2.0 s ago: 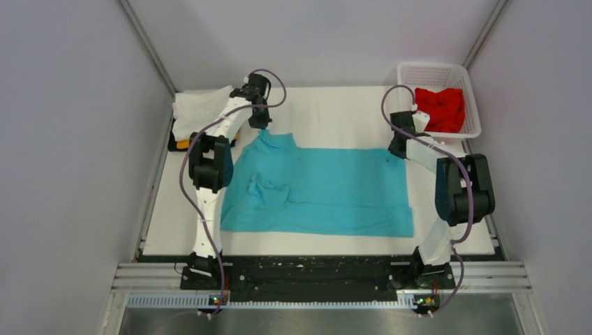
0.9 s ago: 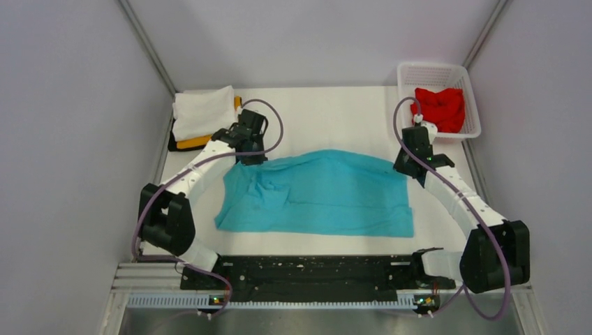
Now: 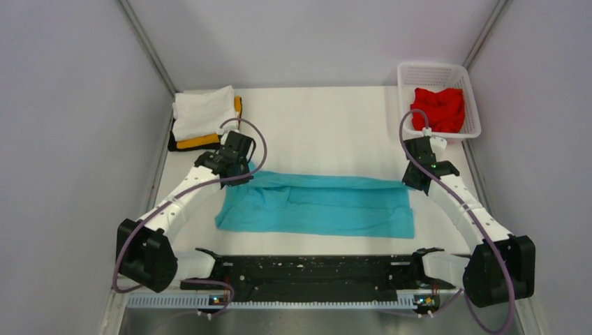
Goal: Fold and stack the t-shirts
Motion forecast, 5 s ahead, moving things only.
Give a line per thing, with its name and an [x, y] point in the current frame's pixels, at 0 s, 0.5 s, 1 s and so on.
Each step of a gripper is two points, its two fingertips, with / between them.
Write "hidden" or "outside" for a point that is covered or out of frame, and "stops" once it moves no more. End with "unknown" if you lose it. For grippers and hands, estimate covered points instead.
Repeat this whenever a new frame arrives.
turquoise t-shirt: [315, 205] [315, 205] [315, 205] [315, 205] [315, 205] [315, 205] [315, 205] [333, 186] [326, 170] stops
robot's left gripper: [243, 180]/[243, 180] [228, 207]/[250, 198] [259, 183]/[282, 174] [277, 187]/[300, 181] [282, 212]/[306, 208] [269, 190]/[293, 181] [270, 186]/[291, 173] [307, 134]/[325, 123] [328, 115]/[341, 102] [304, 116]/[324, 106] [295, 229]/[319, 226]
robot's right gripper: [414, 182]/[415, 182] [401, 196]/[427, 207] [383, 177]/[409, 186] [382, 178]/[407, 186] [381, 179]/[407, 186] [368, 180]/[393, 186] [356, 194]/[380, 197] [344, 207]/[367, 207] [317, 231]/[335, 223] [343, 195]/[368, 194] [357, 221]/[382, 223]

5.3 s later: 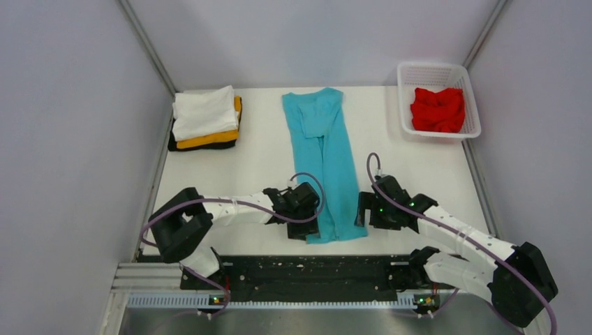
turquoise t-shirt: [325, 166] [325, 169] [325, 174] [324, 166] [322, 152] [321, 147] [321, 146] [321, 146] [321, 146] [321, 146] [326, 152]
robot's left gripper: [305, 239]/[319, 237] [309, 240]/[309, 240] [297, 247]/[297, 247] [305, 225]/[305, 225] [299, 169]/[299, 169] [296, 157]/[296, 157] [282, 154]/[304, 146] [273, 184]/[296, 176] [285, 197]/[303, 191] [293, 197]/[301, 194] [301, 197]/[301, 197]
robot's right gripper: [356, 223]/[380, 225] [362, 230]/[369, 231] [365, 243]/[365, 243] [355, 222]/[355, 222] [350, 171]/[350, 171] [350, 156]/[350, 156] [342, 144]/[359, 147] [342, 173]/[365, 176] [351, 186]/[361, 189] [352, 189]/[356, 190] [354, 197]/[354, 197]

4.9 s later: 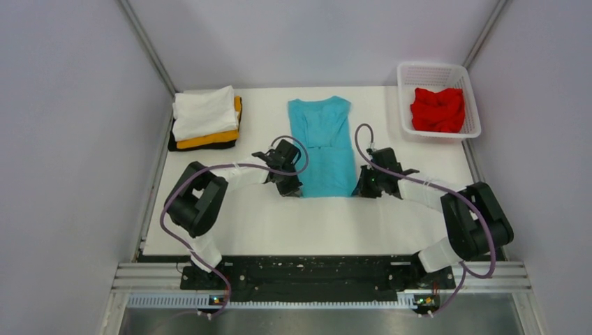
turquoise t-shirt: [323, 147] [327, 155] [327, 156] [326, 148] [326, 143] [327, 143] [327, 143] [327, 142] [283, 126] [245, 110] [238, 99]
robot's left gripper: [301, 196]/[301, 196] [298, 219]/[298, 219] [295, 165]/[295, 165] [295, 125]/[295, 125] [298, 119]/[298, 119] [284, 130]/[304, 122] [293, 139]/[310, 132] [310, 138]/[310, 138] [268, 122]/[268, 122] [236, 95]/[236, 95] [225, 81]/[225, 81]
robot's right gripper: [353, 194]/[354, 194] [358, 217]/[358, 217] [357, 167]/[357, 167] [359, 132]/[360, 132] [356, 122]/[356, 122] [347, 117]/[369, 123] [363, 127]/[387, 133] [371, 134]/[396, 140] [376, 134]/[403, 139] [380, 134]/[406, 139] [381, 134]/[408, 140]

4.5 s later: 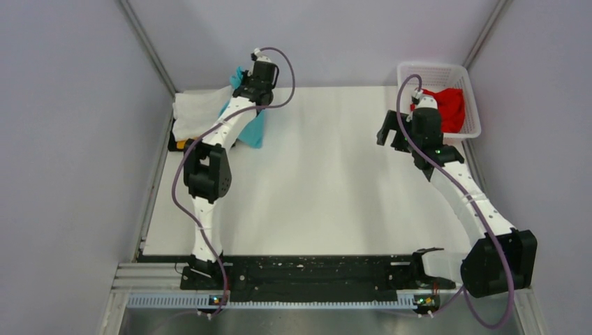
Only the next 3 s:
turquoise t-shirt: [245, 110] [238, 99] [231, 93] [218, 104] [211, 108] [205, 112] [200, 115]
robot's left gripper: [238, 95]/[238, 95] [226, 83]/[226, 83] [220, 69]/[221, 69] [200, 82]/[200, 82] [181, 103]/[184, 103] [172, 108]/[195, 100] [234, 136]/[259, 126]
robot's right gripper: [379, 134]/[406, 139] [381, 134]/[408, 140] [381, 134]/[408, 140] [381, 138]/[408, 143] [382, 141]/[409, 146] [384, 141]/[411, 147] [395, 141]/[421, 152]

